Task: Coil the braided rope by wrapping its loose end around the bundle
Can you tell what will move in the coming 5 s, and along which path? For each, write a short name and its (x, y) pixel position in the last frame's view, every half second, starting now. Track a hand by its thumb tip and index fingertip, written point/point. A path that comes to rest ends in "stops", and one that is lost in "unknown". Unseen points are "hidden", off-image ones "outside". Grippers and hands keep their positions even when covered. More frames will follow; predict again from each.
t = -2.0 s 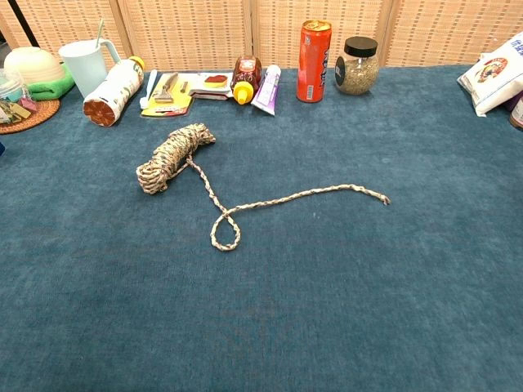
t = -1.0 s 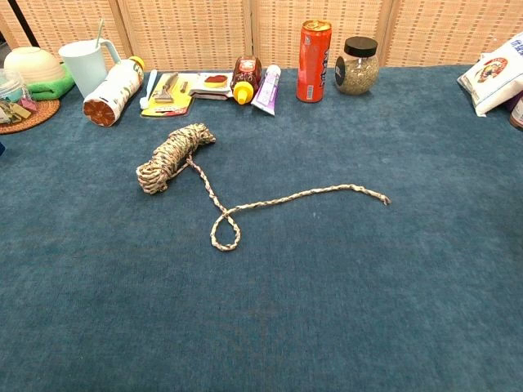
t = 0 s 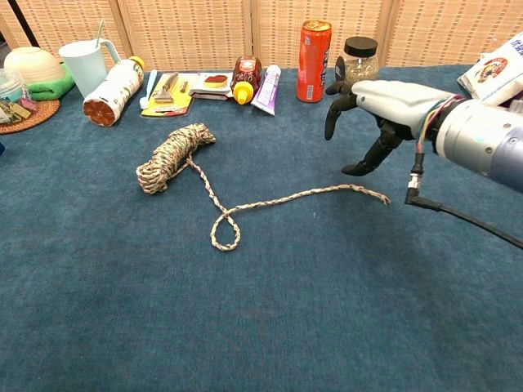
left robot hand: outside outside outside outside outside outside outside outside (70, 185)/(93, 95) (164, 186)/(177, 104) (175, 188)/(181, 113)
right robot hand: (343, 171)/(328, 137) (320, 186)/(309, 167) (315, 195)/(305, 182) (315, 195)/(310, 187) (315, 195)/(311, 188) (313, 195)/(311, 188) (325, 183)/(322, 177) (355, 170)/(353, 163) (380, 161)/(378, 154) (391, 161)/(389, 154) (401, 156)/(399, 149)

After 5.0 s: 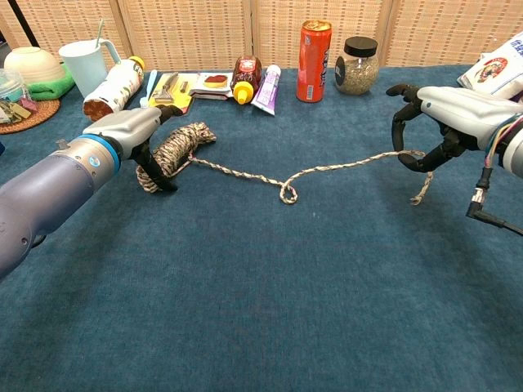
braided rope bundle: (191, 157) (190, 150) (190, 147) (190, 138) (178, 131) (173, 117) (187, 112) (229, 129) (263, 137) (270, 132) (271, 122)
left robot hand: (175, 188)/(181, 113) (168, 174)/(170, 108) (165, 169)/(168, 126) (156, 150)/(162, 118) (143, 143)/(150, 108) (138, 129)/(145, 93) (153, 125)/(160, 90) (193, 142)/(206, 106) (229, 151)/(246, 115) (240, 150)/(254, 109) (243, 142)/(255, 98)
right robot hand: (401, 156)/(399, 149) (404, 153)/(402, 147) (407, 151)/(405, 145) (409, 150)/(406, 143) (410, 149)/(408, 142) (412, 134)/(409, 127) (404, 78)/(401, 70) (392, 23)/(391, 14) outside outside outside

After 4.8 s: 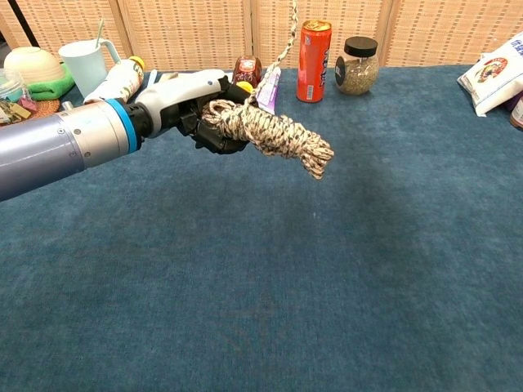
braided rope bundle: (269, 127) (274, 114) (279, 71) (282, 57) (285, 52) (291, 79) (301, 111) (295, 124) (282, 107) (290, 78) (294, 65)
left robot hand: (242, 146)/(256, 104) (244, 135)/(254, 89) (247, 93)/(249, 47) (252, 75)/(252, 29) (257, 66)/(256, 19) (264, 94)/(267, 50) (274, 135)/(284, 92) (266, 146)/(283, 101) (248, 126)/(263, 79) (257, 96)/(262, 47) (263, 82)/(262, 32)
right robot hand: outside outside (397, 52)/(399, 44) (379, 102)/(379, 94) (362, 139)/(360, 131) (339, 105)/(337, 96) (309, 11)/(306, 2) outside (361, 33)/(364, 25) (356, 103)/(357, 95) (355, 139)/(353, 130)

